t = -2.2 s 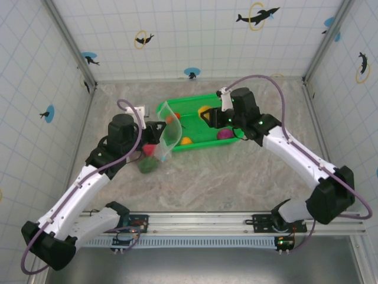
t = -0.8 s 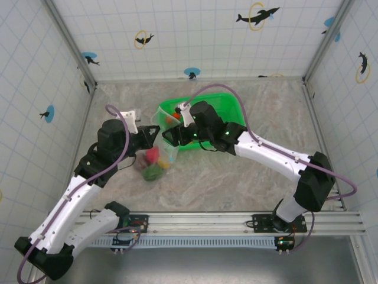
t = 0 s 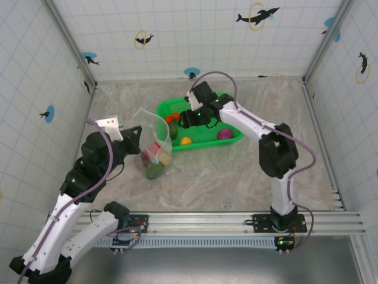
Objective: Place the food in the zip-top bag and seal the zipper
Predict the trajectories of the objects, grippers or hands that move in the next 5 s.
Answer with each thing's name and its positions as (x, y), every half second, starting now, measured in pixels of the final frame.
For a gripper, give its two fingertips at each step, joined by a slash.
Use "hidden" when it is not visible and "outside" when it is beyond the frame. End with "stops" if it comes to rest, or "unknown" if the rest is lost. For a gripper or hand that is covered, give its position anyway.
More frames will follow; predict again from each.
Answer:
orange fruit: (186, 142) (186, 142) (187, 141) (196, 133) (202, 123) (195, 114) (169, 124) (168, 132) (167, 139) (167, 147) (167, 149)
robot's left gripper: (140, 127)/(140, 127) (137, 132)/(137, 132) (139, 136)/(139, 136) (140, 135)/(140, 135) (149, 136)/(149, 136) (157, 134)/(157, 134) (156, 130)/(156, 130) (152, 129)/(152, 129) (152, 129)/(152, 129) (152, 132)/(152, 132) (153, 132)/(153, 132)
robot's right gripper: (179, 124)/(192, 122) (177, 139)/(191, 135) (181, 143)/(191, 141) (188, 138)/(197, 137) (198, 122)/(207, 122) (185, 106)/(194, 106) (162, 120)/(169, 120) (159, 133)/(170, 133) (161, 129)/(174, 127) (177, 115)/(191, 112) (172, 129)/(174, 128)

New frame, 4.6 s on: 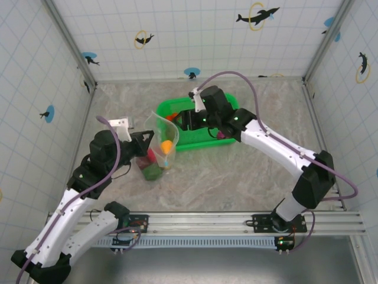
clear zip-top bag: (158, 147) (158, 146) (146, 140) (149, 137) (151, 140) (153, 140) (152, 140) (151, 140) (151, 140) (152, 140) (154, 142)
yellow potato: (164, 163) (164, 162) (151, 159) (152, 156) (154, 158) stops
orange fruit: (167, 147) (167, 149) (154, 146) (155, 147) (157, 149) (158, 150) (158, 150) (158, 150) (158, 150) (158, 150) (161, 152)
purple onion: (225, 135) (225, 135) (225, 135) hidden (225, 135) (225, 135) (225, 135) (223, 134) (223, 131) (205, 121) (177, 122)
green leafy vegetable: (152, 172) (152, 171) (139, 169) (138, 160) (138, 159) (139, 159) stops
red apple: (152, 156) (151, 154) (140, 149) (149, 142) (152, 144) (153, 144) stops
dark maroon food piece: (142, 162) (142, 162) (131, 156) (135, 149) hidden (139, 150) hidden hidden hidden hidden (139, 151)
robot's left gripper: (153, 132)/(153, 132) (151, 132)/(151, 132) (124, 120)/(124, 120) (140, 120)/(140, 120) (149, 126)/(149, 126) stops
robot's right gripper: (174, 120)/(189, 117) (173, 126)/(173, 126) (169, 119)/(169, 119) (166, 131)/(174, 128) (198, 107)/(211, 107) (209, 122)/(228, 122) (214, 129)/(234, 127) (215, 133)/(231, 132) (218, 131)/(231, 130) (206, 108)/(220, 108) (167, 116)/(178, 114)

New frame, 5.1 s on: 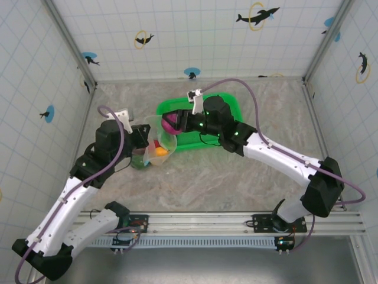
clear zip-top bag: (155, 143) (158, 144) (155, 143) (155, 142) (153, 142) (149, 141) (155, 144) (164, 147) (165, 146) (166, 145) (169, 141)
green plastic tray: (201, 122) (201, 122) (201, 122) (201, 122) (200, 122) (217, 125) (236, 127) stops
yellow potato: (156, 160) (167, 165) (155, 163) (155, 163) (155, 162) (148, 161) (149, 161) (153, 161) (155, 161) (156, 161) (161, 159)
orange fruit: (161, 152) (169, 155) (164, 158) (163, 157) (162, 157) (156, 157) (158, 156) (164, 153) (165, 153) (166, 152) (170, 150)
purple onion: (171, 124) (161, 135) (165, 148) (165, 147) (162, 147) (157, 147) (163, 150) (171, 153) (173, 153) (174, 153) (178, 150)
dark green avocado: (172, 131) hidden hidden (172, 131) (171, 131) (188, 135) (207, 138) (211, 137) (212, 136) (216, 133) (220, 111)
pair of red tomatoes: hidden (172, 118) (172, 118) (172, 118) (172, 118) (187, 122) (204, 125) stops
green leafy vegetable: (140, 162) (155, 174) (142, 167) (142, 167) (141, 167) (135, 166) (135, 165) (139, 164) (140, 163) (142, 163) (146, 163)
red apple: (155, 146) (155, 156) (151, 151) (152, 149) (151, 148) (146, 146) (149, 148) (153, 148) (155, 147) (156, 147) (161, 144)
dark maroon food piece: (139, 151) (149, 162) (141, 154) (141, 154) (139, 154) (134, 153) (136, 152) (141, 151) (143, 150) (144, 150) (148, 148)
robot's left gripper: (149, 126)/(149, 126) (147, 123)/(147, 123) (147, 123)/(147, 123) (141, 124)/(141, 124) (134, 125)/(134, 125) (130, 122)/(130, 122) (150, 122)/(150, 122) (166, 124)/(166, 124) (167, 124)/(167, 124) (168, 124)/(168, 124) (171, 119)/(171, 119)
robot's right gripper: (164, 116)/(175, 115) (154, 127)/(167, 126) (152, 127)/(173, 124) (172, 109)/(191, 105) (211, 125)/(229, 125) (235, 127)/(254, 131) (233, 130)/(251, 131) (205, 136)/(221, 135) (206, 139)/(218, 138) (209, 137)/(218, 137) (214, 116)/(223, 115)

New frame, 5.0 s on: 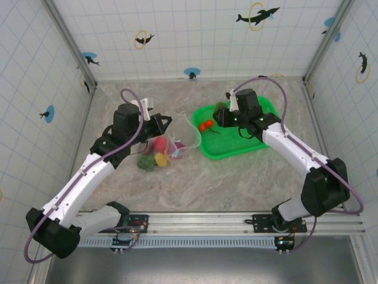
yellow potato: (161, 159) (168, 157) (170, 156) stops
orange fruit: (170, 150) hidden hidden hidden hidden hidden (178, 144) stops
purple onion: (178, 150) (184, 147) (185, 147) (184, 147) (183, 145) (182, 147) (182, 149) stops
dark green avocado: (220, 111) (188, 117) (181, 127) (175, 136) (164, 142) (161, 149) stops
pair of red tomatoes: (206, 125) hidden hidden hidden hidden (206, 125) (206, 125) (206, 125) (206, 124) (197, 124) (188, 124)
green leafy vegetable: (146, 163) (154, 160) (157, 159) stops
red apple: (161, 144) (168, 142) (170, 141) stops
dark maroon food piece: (148, 148) (156, 146) (159, 145) (159, 146) (159, 148) (156, 146) stops
robot's left gripper: (171, 119)/(171, 119) (173, 115)/(173, 115) (172, 114)/(172, 114) (170, 116)/(170, 116) (168, 115)/(168, 115) (161, 116)/(161, 116) (166, 120)/(166, 120) (166, 121)/(166, 121) stops
robot's right gripper: (214, 116)/(223, 116) (180, 122)/(189, 118) (176, 134)/(185, 130) (173, 136)/(187, 130) (182, 121)/(193, 118) (208, 121)/(219, 122) (205, 124)/(217, 125) (206, 125)/(215, 125) (207, 124)/(214, 125) (214, 114)/(221, 114) (204, 114)/(211, 111)

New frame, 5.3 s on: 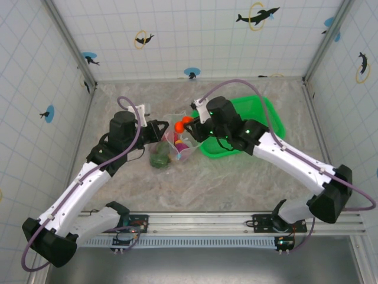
clear zip-top bag: (175, 141) (174, 141) (174, 140) (174, 140) (175, 140) (177, 143) (180, 146) (179, 146) (180, 144) (182, 136) (183, 131)
green plastic tray: (237, 126) (237, 126) (237, 126) (237, 126) (236, 123) (230, 113) (226, 104) stops
purple onion: (183, 151) (183, 152) (181, 151) (181, 151) (181, 151) (184, 153) (187, 155) (187, 155) (187, 154) (186, 149) (185, 144)
pair of red tomatoes: (183, 124) (180, 141) (173, 143) (173, 143) (173, 143) (176, 145) (178, 147) (179, 148) (178, 148) (176, 140) (176, 134)
robot's left gripper: (168, 124)/(168, 124) (168, 124)/(168, 124) (161, 124)/(161, 124) (161, 126)/(161, 126) (161, 126)/(161, 126) (169, 131)/(169, 131) (176, 134)/(176, 134) (183, 134)/(183, 134) (184, 129)/(185, 128) (164, 117)/(174, 119) (168, 133)/(177, 143)
robot's right gripper: (186, 126)/(193, 121) (177, 137)/(187, 130) (186, 124)/(201, 116) (229, 139)/(233, 139) (245, 158)/(246, 158) (218, 131)/(219, 131) (201, 121)/(211, 119) (188, 147)/(195, 139) (184, 154)/(185, 153) (183, 129)/(183, 129) (185, 123)/(185, 123)

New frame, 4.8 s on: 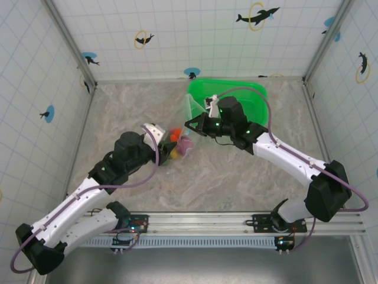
clear zip-top bag: (183, 131) (182, 131) (181, 130) (182, 128) (199, 133) (201, 140) (201, 146) (201, 147) (196, 146) stops
yellow potato: (173, 153) (175, 152) (176, 151) (183, 152) (201, 160) (199, 165) (200, 170) (200, 170) (193, 167) (185, 171) (188, 168)
orange fruit: hidden hidden hidden hidden (209, 151) (209, 158) (211, 162) (210, 163) (206, 163) (198, 170) (201, 166)
purple onion: (185, 145) (185, 142) (184, 141) (186, 139) (199, 146) (197, 153) (195, 159) (194, 159) (189, 153) (185, 154) (188, 151)
dark green avocado: hidden hidden hidden hidden (192, 146) (198, 144) (199, 147) (199, 147) (200, 146) (199, 152) (201, 149)
pair of red tomatoes: (175, 135) (177, 132) (177, 131) hidden (201, 134) (209, 143) (210, 149) (210, 149) (212, 150) (210, 159) (212, 154)
green leafy vegetable: (162, 158) (162, 157) (163, 157) (169, 158) (185, 164) (182, 164) (182, 168) (182, 168) (176, 160) (170, 162) (173, 159)
robot's left gripper: (165, 134)/(175, 142) (175, 131)/(182, 140) (182, 130)/(182, 130) (181, 119)/(181, 119) (192, 118)/(192, 118) (196, 133)/(196, 133) (193, 141)/(193, 141) (192, 141)/(192, 142) (192, 125)/(195, 134) (193, 120)/(194, 124) (193, 122)/(194, 124)
robot's right gripper: (186, 124)/(186, 124) (183, 121)/(184, 121) (183, 122)/(183, 122) (201, 97)/(207, 102) (213, 109)/(223, 101) (203, 136)/(205, 124) (194, 140)/(193, 130) (192, 139)/(192, 137) (189, 126)/(189, 124) (187, 119)/(187, 117) (189, 121)/(189, 119)

